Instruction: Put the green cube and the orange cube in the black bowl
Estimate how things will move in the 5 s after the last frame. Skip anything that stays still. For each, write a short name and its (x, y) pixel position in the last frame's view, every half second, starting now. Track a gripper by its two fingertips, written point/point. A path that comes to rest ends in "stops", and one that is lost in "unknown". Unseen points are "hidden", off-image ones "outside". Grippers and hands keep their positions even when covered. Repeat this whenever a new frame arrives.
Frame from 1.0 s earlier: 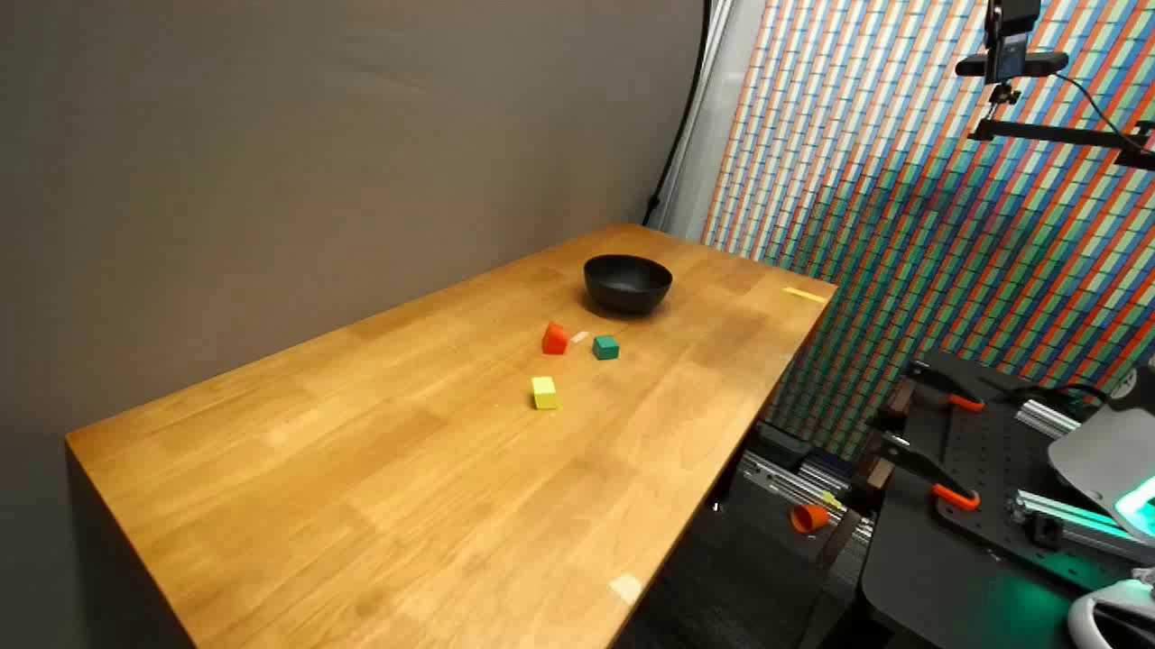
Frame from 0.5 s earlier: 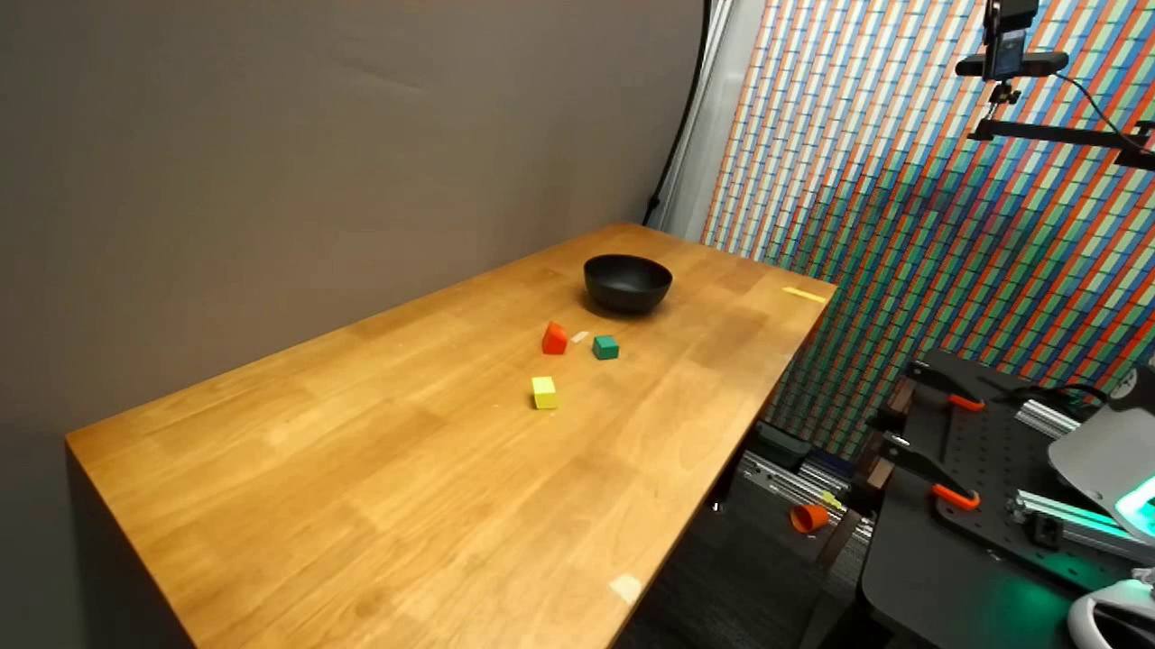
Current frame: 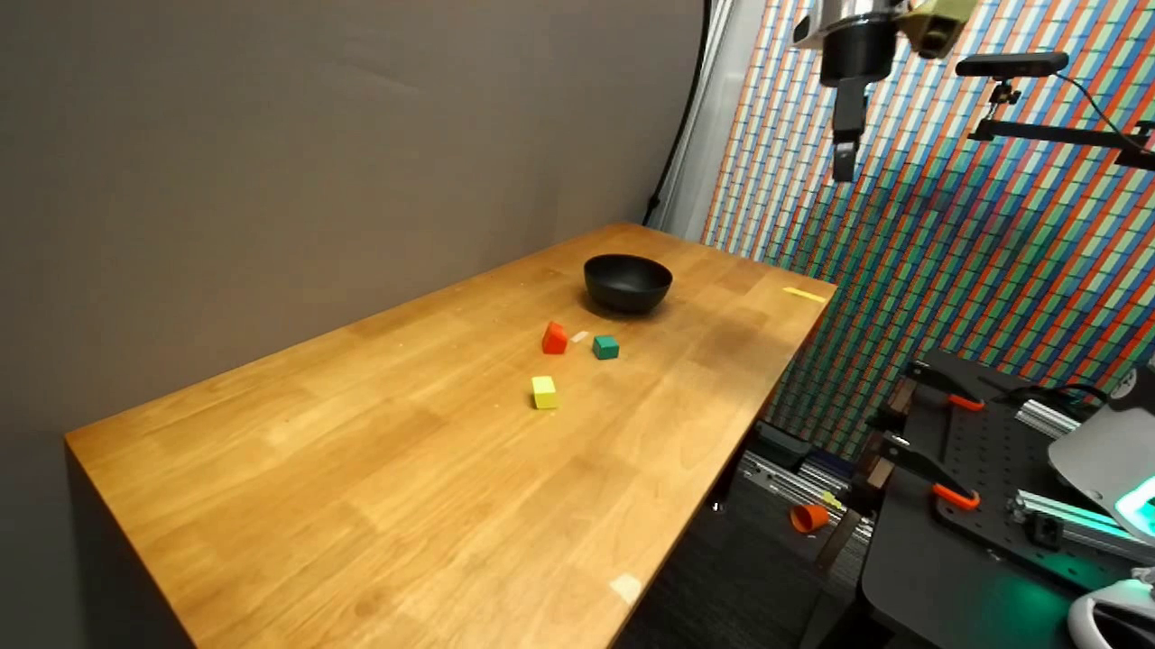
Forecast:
green cube: (605, 346) (605, 346) (605, 346) (605, 346) (605, 346) (604, 345) (608, 328) (622, 288) (624, 274) (617, 284) (614, 288)
gripper: (841, 184)/(840, 182) (721, 270)/(720, 280) (654, 298)/(655, 314) (628, 312)/(631, 328) (614, 329)/(620, 346) (606, 344)/(610, 357) (598, 339)/(601, 347) (619, 256)/(618, 267) (635, 243)/(632, 262) (586, 283)/(589, 296) (561, 330)/(567, 349)

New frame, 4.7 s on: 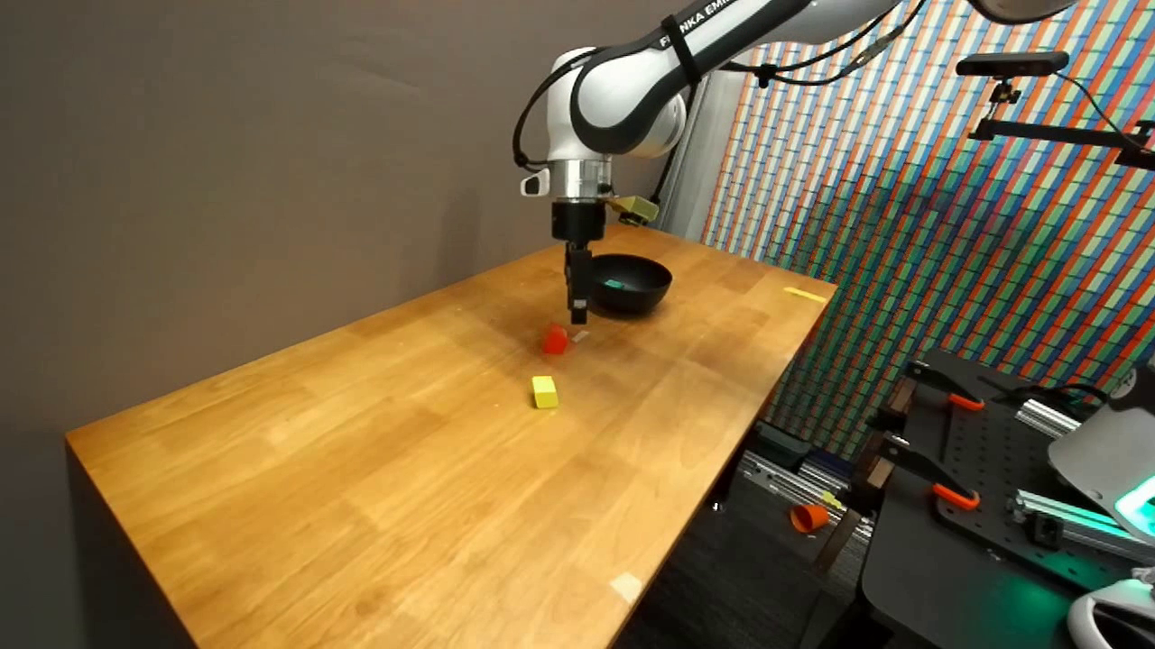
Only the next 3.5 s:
orange cube: (554, 339) (549, 334) (545, 329) (544, 327) (547, 325) (567, 295) (609, 260) (637, 290)
gripper: (574, 309)/(579, 323) (555, 336)/(560, 355) (549, 325)/(555, 350) (543, 316)/(550, 342) (546, 328)/(550, 344) (567, 298)/(571, 311) (616, 244)/(617, 259) (652, 234)/(652, 255)

